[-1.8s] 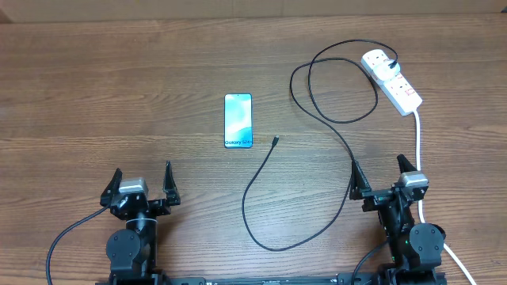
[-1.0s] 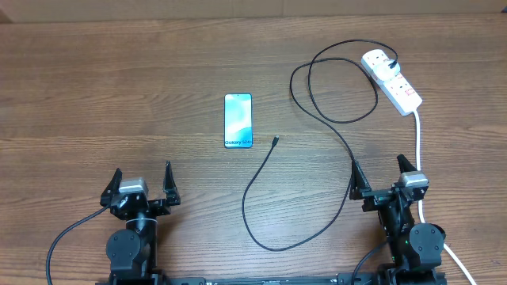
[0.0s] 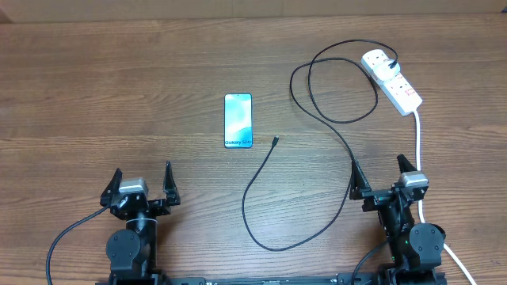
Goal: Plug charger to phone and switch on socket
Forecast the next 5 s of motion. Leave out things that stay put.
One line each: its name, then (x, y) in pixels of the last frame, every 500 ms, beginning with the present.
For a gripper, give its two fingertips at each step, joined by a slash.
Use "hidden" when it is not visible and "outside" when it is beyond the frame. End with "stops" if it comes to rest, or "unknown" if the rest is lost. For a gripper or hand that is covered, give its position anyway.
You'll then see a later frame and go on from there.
robot's left gripper: (122, 170)/(166, 166) (122, 170)/(166, 166) (122, 170)/(166, 166) (122, 170)/(166, 166) (122, 170)/(165, 165) (156, 154)/(194, 173) (127, 148)/(178, 174) (161, 94)/(202, 109) (183, 93)/(232, 94) (205, 102)/(248, 97) (215, 115)/(254, 112)

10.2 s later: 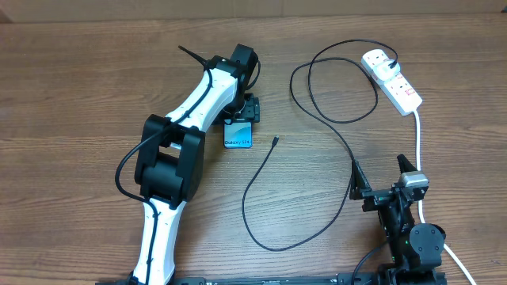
Galaxy smartphone: (238, 120) (240, 122) (241, 124) (253, 124) (255, 96) (251, 81) (251, 81) (251, 81) (251, 81) (255, 88) (265, 99)
robot's left gripper: (224, 123)/(251, 121) (226, 123)/(248, 122) (228, 128)/(250, 126) (244, 133)/(264, 122) (253, 102)/(258, 79) (251, 91)/(252, 66) (251, 91)/(252, 65) (251, 91)/(252, 65) (251, 92)/(252, 66) (252, 99)/(256, 73) (265, 111)/(273, 88)
robot's right gripper: (357, 162)/(399, 156) (357, 162)/(399, 156) (357, 162)/(399, 156) (357, 162)/(399, 156) (357, 162)/(399, 156) (357, 162)/(399, 156) (356, 160)/(398, 153) (345, 201)/(369, 161) (336, 127)/(365, 110) (261, 122)/(298, 119) (261, 98)/(293, 108)

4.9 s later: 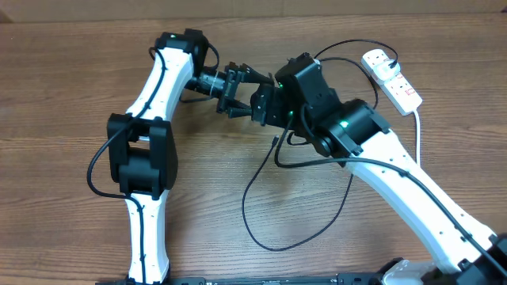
robot's left gripper: (263, 110)/(271, 86) (265, 112)/(273, 88) (263, 113)/(272, 90) (266, 115)/(276, 92) (266, 115)/(276, 92) (267, 114)/(277, 91) (267, 114)/(277, 91) (266, 113)/(277, 87) (256, 111)/(269, 74) (260, 103)/(266, 82) (261, 99)/(265, 86)
robot's right gripper: (258, 100)/(292, 109) (265, 103)/(293, 114) (267, 107)/(285, 115) (267, 109)/(285, 117) (272, 108)/(283, 113) (274, 109)/(280, 112) (276, 111)/(276, 111) (278, 110)/(278, 110) (277, 101)/(277, 101) (269, 103)/(269, 103) (266, 103)/(266, 103)

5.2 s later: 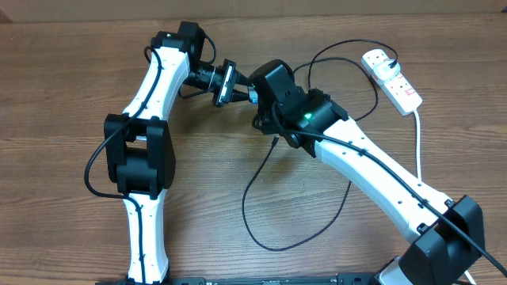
Galaxy smartphone: (263, 97) (264, 95) (262, 97) (232, 101) (185, 103) (183, 111) stops
robot's left gripper: (261, 96)/(263, 90) (262, 93)/(262, 92) (256, 92)/(256, 92) (234, 86)/(234, 85) (182, 97)/(182, 97) (181, 103)/(181, 103) stops
robot's right gripper: (266, 100)/(266, 101) (262, 91)/(263, 109) (267, 84)/(295, 116) (300, 112)/(337, 133) (284, 126)/(318, 141) (277, 137)/(302, 145) (273, 142)/(286, 147) (272, 146)/(283, 150) (271, 144)/(280, 148) (271, 146)/(280, 150) (272, 148)/(275, 149)

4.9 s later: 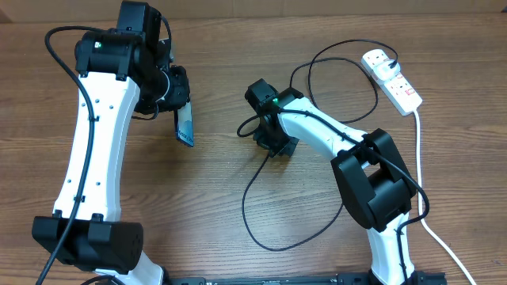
Galaxy smartphone: (183, 111) (183, 111) (189, 99) (195, 67) (211, 53) (220, 65) (223, 67) stops
black charger cable: (323, 127) (323, 127) (323, 127) (321, 127) (317, 127) (316, 125) (314, 123) stops
robot's left gripper: (181, 103)/(181, 103) (181, 103)/(181, 103) (182, 101)/(182, 101) (196, 60)/(196, 60) (212, 54)/(212, 54) (216, 61)/(216, 61) (219, 63)/(219, 63) stops
robot's right gripper: (272, 148)/(276, 149) (273, 148)/(274, 149) (272, 149)/(272, 149) (265, 133)/(265, 133) (228, 152)/(228, 152) (229, 147)/(229, 147) (224, 139)/(224, 139) (227, 134)/(227, 134) (226, 132)/(226, 132) stops

